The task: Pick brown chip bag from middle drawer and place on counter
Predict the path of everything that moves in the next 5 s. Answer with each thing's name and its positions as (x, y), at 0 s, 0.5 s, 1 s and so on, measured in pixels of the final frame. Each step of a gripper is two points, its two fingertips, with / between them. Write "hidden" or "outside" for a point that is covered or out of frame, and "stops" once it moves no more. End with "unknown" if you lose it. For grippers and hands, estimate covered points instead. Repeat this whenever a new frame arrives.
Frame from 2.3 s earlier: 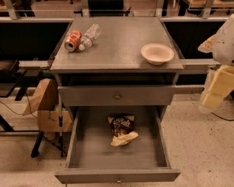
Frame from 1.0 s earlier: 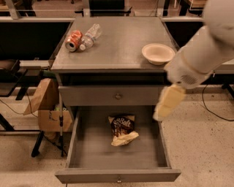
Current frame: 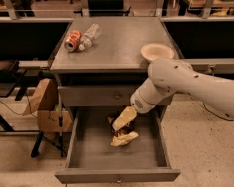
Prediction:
brown chip bag: (123, 130) (123, 130) (123, 130) (123, 130) (123, 130) hidden hidden hidden hidden hidden (118, 141)
robot gripper with yellow fingers: (115, 128)/(118, 120) (108, 134)/(114, 124) (101, 140)/(110, 128) (96, 139)/(110, 127) (94, 134)/(115, 128) (96, 134)/(121, 129) (106, 134)/(129, 131) (112, 134)/(126, 132) (117, 134)/(122, 133) (116, 137)/(121, 135) (116, 141)/(121, 138)

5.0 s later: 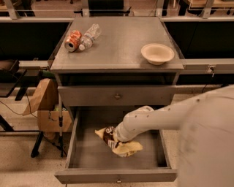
brown chip bag: (118, 141) (131, 137) (143, 117) (148, 88) (150, 66) (145, 38) (144, 20) (147, 27) (146, 29) (145, 29) (143, 28)
robot gripper with yellow fingers: (116, 141)/(121, 138) (128, 137)/(133, 134) (140, 117)/(145, 114) (145, 87)/(150, 84) (146, 61)/(152, 58) (142, 34)/(148, 32) (141, 16)/(147, 14) (144, 23)/(150, 21) (143, 25)/(149, 23) (141, 25)/(146, 23) (138, 24)/(144, 22)

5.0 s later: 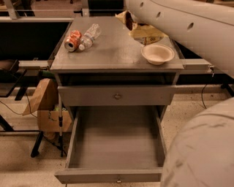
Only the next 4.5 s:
brown chip bag: (143, 28) (142, 25) (142, 21) (136, 13) (125, 15) (112, 24) (101, 31) (101, 35) (101, 39) (101, 42)
robot gripper with yellow fingers: (138, 24)/(144, 22) (138, 21)/(143, 19) (137, 18)/(143, 15) (131, 10)/(136, 8) (120, 13)/(125, 11) (110, 21)/(115, 19) (99, 28)/(105, 27) (95, 30)/(107, 29) (91, 32)/(110, 32) (89, 33)/(112, 33)

